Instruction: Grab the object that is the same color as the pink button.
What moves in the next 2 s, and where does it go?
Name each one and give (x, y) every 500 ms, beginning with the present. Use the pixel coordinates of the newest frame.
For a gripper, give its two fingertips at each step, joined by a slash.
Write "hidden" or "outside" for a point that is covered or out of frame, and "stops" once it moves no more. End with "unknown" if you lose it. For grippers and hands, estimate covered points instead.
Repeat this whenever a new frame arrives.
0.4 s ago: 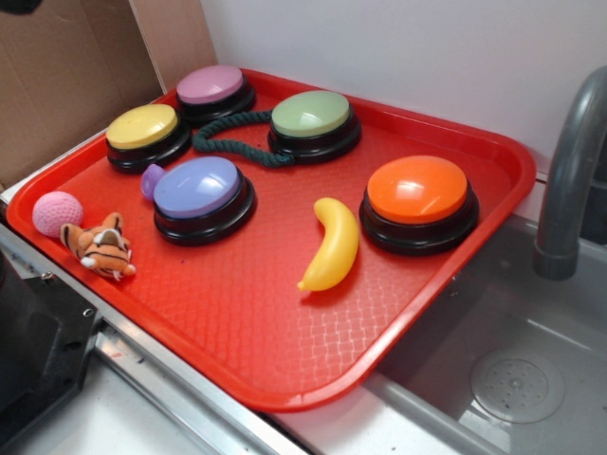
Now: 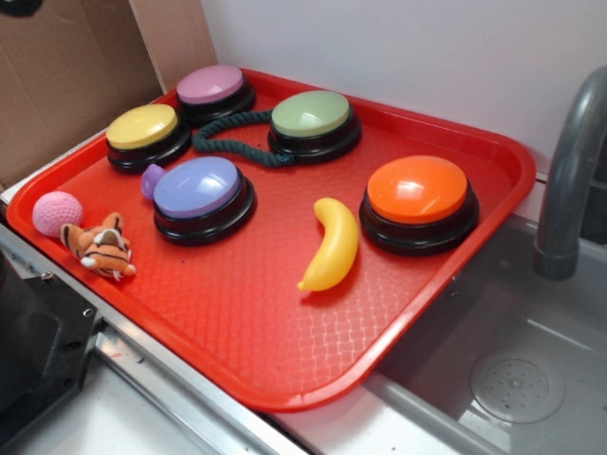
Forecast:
robot's right gripper: outside/(30, 13) (5, 62)/(42, 87) (24, 148)/(63, 172) (31, 188)/(72, 213) (45, 203)/(71, 217)

